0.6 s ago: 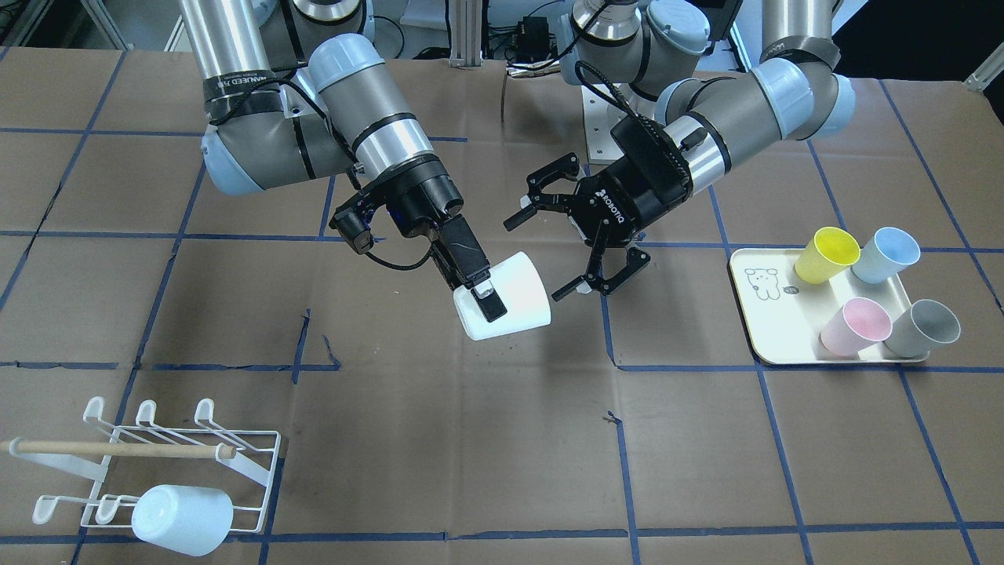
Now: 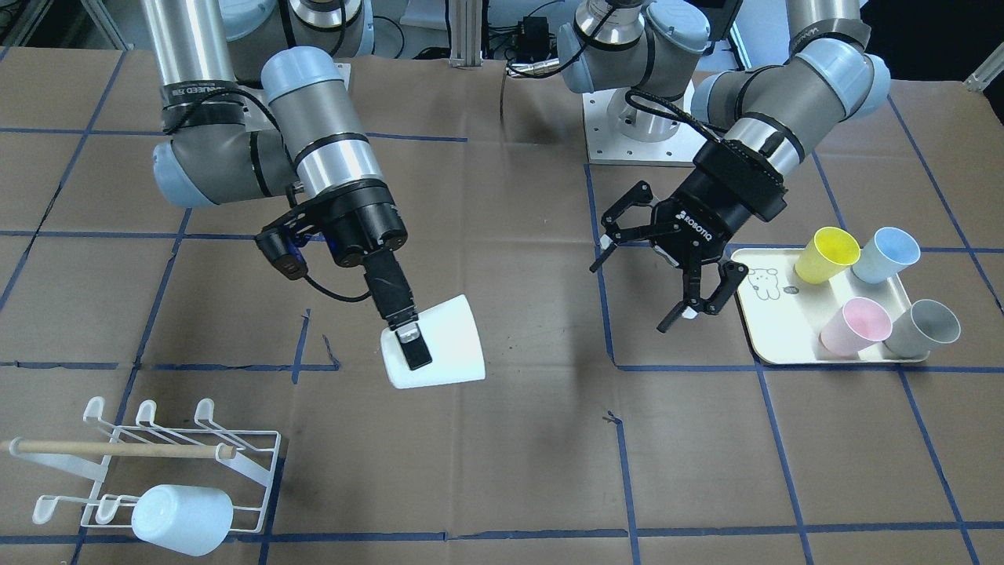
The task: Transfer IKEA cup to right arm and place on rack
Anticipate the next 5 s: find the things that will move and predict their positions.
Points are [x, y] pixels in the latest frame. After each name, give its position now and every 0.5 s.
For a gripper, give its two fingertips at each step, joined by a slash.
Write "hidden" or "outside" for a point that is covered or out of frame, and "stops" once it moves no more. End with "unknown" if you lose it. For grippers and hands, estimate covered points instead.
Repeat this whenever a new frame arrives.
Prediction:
white plastic cup: [433, 344] [271, 390] [112, 435] [55, 471] [1, 505] [14, 508] [28, 511] [43, 515] [58, 518] [69, 521] [69, 521]
robot's left gripper: [681, 342]/[615, 295] [735, 362]/[667, 340] [744, 328]/[675, 326] [751, 250]/[679, 252] [750, 230]/[679, 235] [725, 229]/[655, 234] [725, 234]/[652, 233] [746, 237]/[671, 238] [747, 236]/[673, 239] [739, 234]/[666, 237] [738, 234]/[665, 236]
robot's right gripper: [379, 379]/[385, 382] [216, 425]/[214, 427] [88, 454]/[56, 451] outside outside outside [11, 539]/outside [31, 529]/outside [18, 526]/outside [4, 489]/outside [86, 417]/[4, 405]

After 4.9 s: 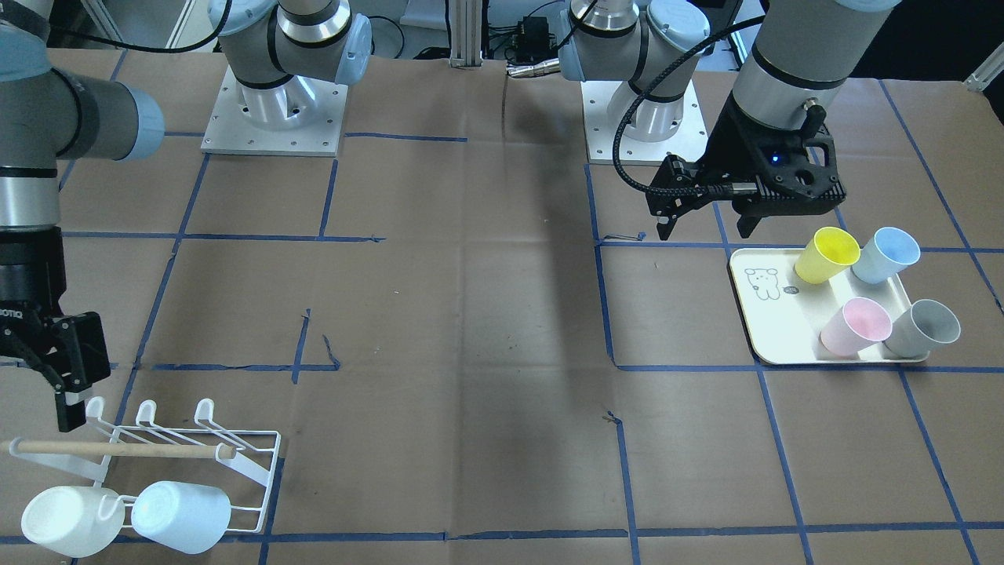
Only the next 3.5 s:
robot's right gripper: [75, 424]/outside [162, 344]/[87, 335] [245, 254]/[166, 250] [292, 197]/[211, 196] stops

